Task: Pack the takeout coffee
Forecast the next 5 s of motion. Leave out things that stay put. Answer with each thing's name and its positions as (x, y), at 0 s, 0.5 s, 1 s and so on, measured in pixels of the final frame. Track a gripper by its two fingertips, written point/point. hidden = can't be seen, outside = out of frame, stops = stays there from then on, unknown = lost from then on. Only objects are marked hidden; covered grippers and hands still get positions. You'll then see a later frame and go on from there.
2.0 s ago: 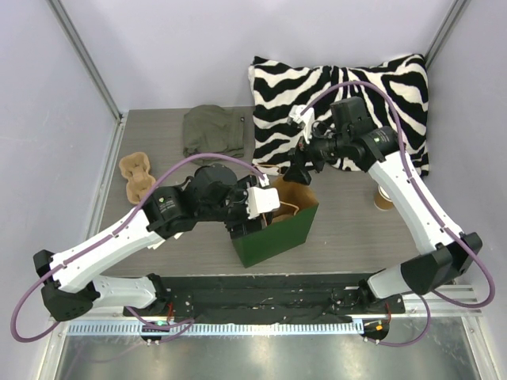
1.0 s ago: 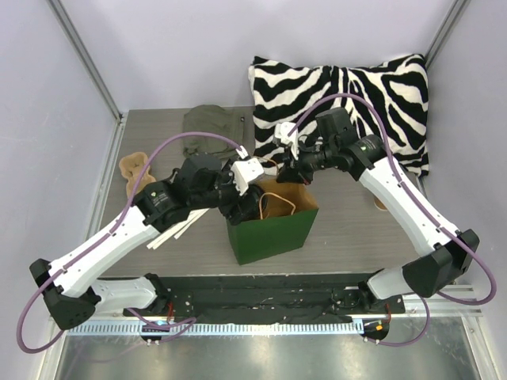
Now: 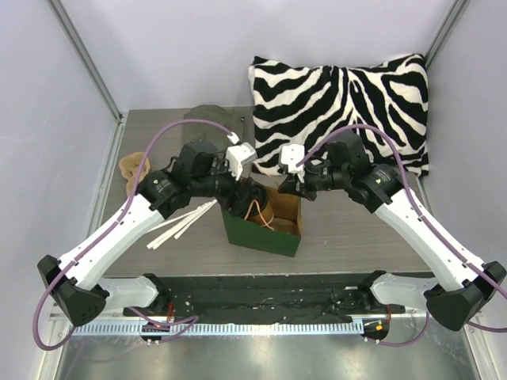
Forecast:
green paper bag: (262, 218) (261, 215) (259, 225) (255, 233) (254, 236) (254, 235) (253, 237) (253, 235) (253, 235) (253, 236) (253, 245)
brown coffee cup with black lid: (260, 206) (259, 225) (250, 226) (254, 227) (263, 232) (265, 232) (267, 240) stops
brown pulp cup carrier: (273, 226) (273, 225) (268, 226) (264, 228) (263, 230) hidden hidden hidden hidden hidden hidden
robot's left gripper: (245, 191)/(258, 207) (247, 205)/(257, 228) (246, 208)/(253, 232) (252, 223)/(253, 249) (261, 222)/(258, 246) (264, 223)/(259, 246) (268, 233)/(261, 256) (269, 225)/(265, 249) stops
robot's right gripper: (279, 188)/(279, 188) (279, 180)/(279, 180) (277, 199)/(277, 199) (278, 208)/(278, 207) (274, 213)/(274, 213) (273, 217)/(273, 217) (273, 220)/(273, 219) (270, 230)/(272, 218) (268, 225)/(271, 212) (270, 218)/(270, 218) (269, 225)/(269, 225)

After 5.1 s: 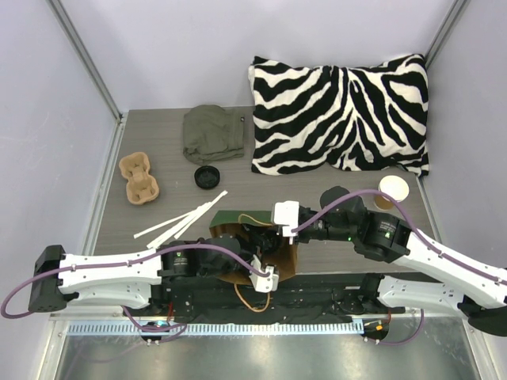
robot's left gripper: (267, 228)/(263, 251) (264, 225)/(260, 248) (265, 225)/(262, 247) (266, 229)/(264, 251) (264, 227)/(262, 250) (263, 226)/(261, 248) (260, 223)/(259, 246) (260, 223)/(259, 246) (260, 222)/(258, 245) (262, 225)/(259, 247) (256, 224)/(254, 247)

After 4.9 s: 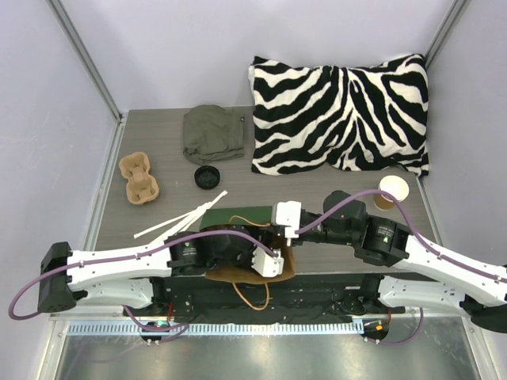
green paper bag: (247, 245) (251, 239) (254, 233) (258, 224) (267, 217) (280, 212) (282, 213) (286, 214) stops
brown coffee cup with black lid: hidden hidden (260, 229) (258, 222) (261, 213) (255, 185) (231, 153) hidden (204, 218) (209, 220) (211, 221)
brown pulp cup carrier: hidden hidden hidden hidden (271, 222) (280, 219) (283, 218) (287, 217) stops
robot's left gripper: (257, 224)/(255, 247) (266, 221)/(263, 245) (259, 218)/(257, 242) (255, 210)/(252, 236) (253, 201)/(250, 228) (252, 189)/(251, 217) (237, 163)/(244, 191) (192, 143)/(207, 166) (194, 202)/(208, 217) (199, 209)/(215, 222) (203, 207)/(219, 220)
robot's right gripper: (261, 223)/(261, 223) (264, 216)/(264, 216) (267, 212)/(268, 212) (277, 207)/(277, 207) (288, 202)/(288, 202) (301, 199)/(301, 199) (307, 199)/(307, 199) (311, 200)/(311, 200) stops

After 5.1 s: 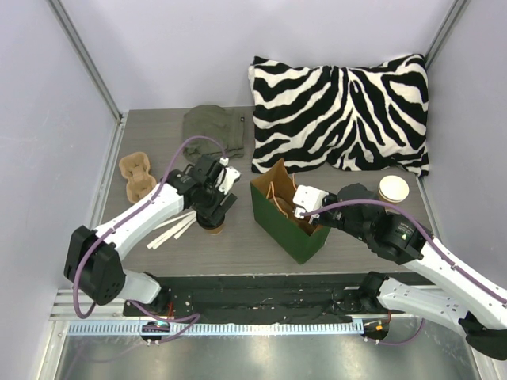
brown coffee cup with black lid: (212, 221) (214, 220) (216, 219) (216, 218) (216, 215) (209, 211) (202, 211) (208, 218) (211, 223) stops
robot's left gripper: (203, 208)/(219, 220) (205, 208)/(221, 220) (207, 206)/(223, 217) (207, 205)/(223, 216) (207, 202)/(225, 216) (211, 211)/(215, 214) (207, 210)/(212, 214) (214, 218)/(219, 222) (213, 214)/(226, 230) (209, 207)/(224, 224) (202, 206)/(220, 227)

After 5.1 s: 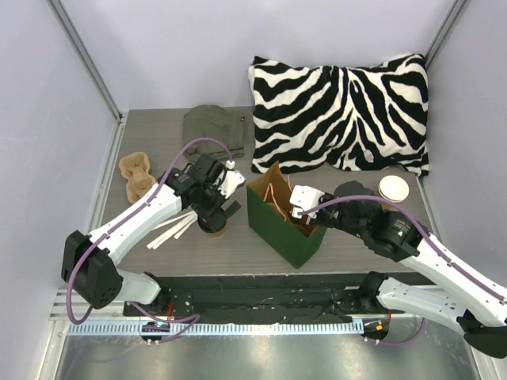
green paper bag: (286, 217) (286, 217) (286, 217) (286, 217) (285, 218) (285, 216) (284, 214) (281, 213) (278, 217) (276, 224) (270, 235)
brown coffee cup with black lid: (213, 224) (213, 224) (213, 224) (212, 223) (216, 197) (234, 190) (252, 184) (264, 199) (266, 211) (263, 218) (262, 225)
brown pulp cup carrier: (288, 220) (288, 220) (288, 220) (288, 220) (287, 220) (287, 217) (287, 213) (285, 215) (281, 219) (277, 222) (272, 226)
robot's left gripper: (202, 205)/(220, 226) (205, 206)/(222, 227) (207, 207)/(223, 225) (206, 207)/(222, 224) (206, 184)/(223, 202) (202, 138)/(224, 159) (233, 158)/(249, 185) (244, 180)/(254, 212) (256, 189)/(263, 221) (264, 210)/(263, 241) (262, 218)/(258, 247)
robot's right gripper: (309, 202)/(309, 202) (309, 202)/(309, 202) (309, 202)/(309, 202) (309, 202)/(309, 202) (309, 202)/(309, 202) (306, 199)/(306, 199) (304, 193)/(304, 192) (300, 191)/(301, 191) (293, 194)/(293, 194) (288, 196)/(288, 196) (284, 203)/(284, 203)

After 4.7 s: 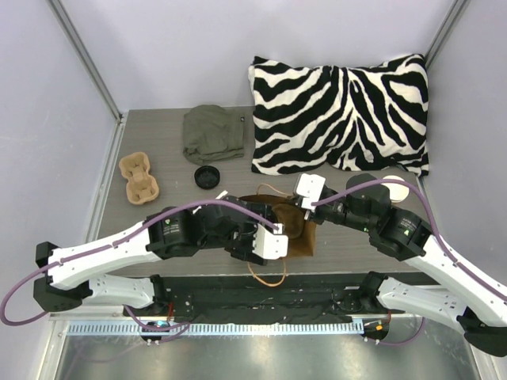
green paper bag: (275, 227) (268, 239) (267, 242) (267, 244) (268, 244) (268, 242) (265, 244) (262, 241) (261, 238) stops
brown coffee cup with black lid: (262, 219) (262, 228) (261, 230) (263, 231) (270, 231) (276, 231) (276, 231) hidden hidden hidden hidden
brown pulp cup carrier: (276, 222) (270, 228) (270, 230) (270, 232) (271, 232) hidden hidden hidden hidden hidden hidden
robot's left gripper: (264, 213)/(261, 244) (262, 220)/(258, 248) (257, 227)/(251, 252) (267, 222)/(263, 247) (274, 223)/(268, 247) (280, 221)/(270, 245) (279, 221)/(268, 244) (280, 218)/(268, 240) (280, 217)/(266, 237) (280, 216)/(264, 235) (277, 217)/(260, 235)
robot's right gripper: (287, 198)/(287, 198) (283, 206)/(283, 205) (282, 217)/(282, 217) (280, 216)/(280, 216) (279, 217)/(279, 216) (277, 216)/(277, 215) (276, 216)/(276, 215) (275, 215)/(275, 215) (273, 212)/(273, 212) stops

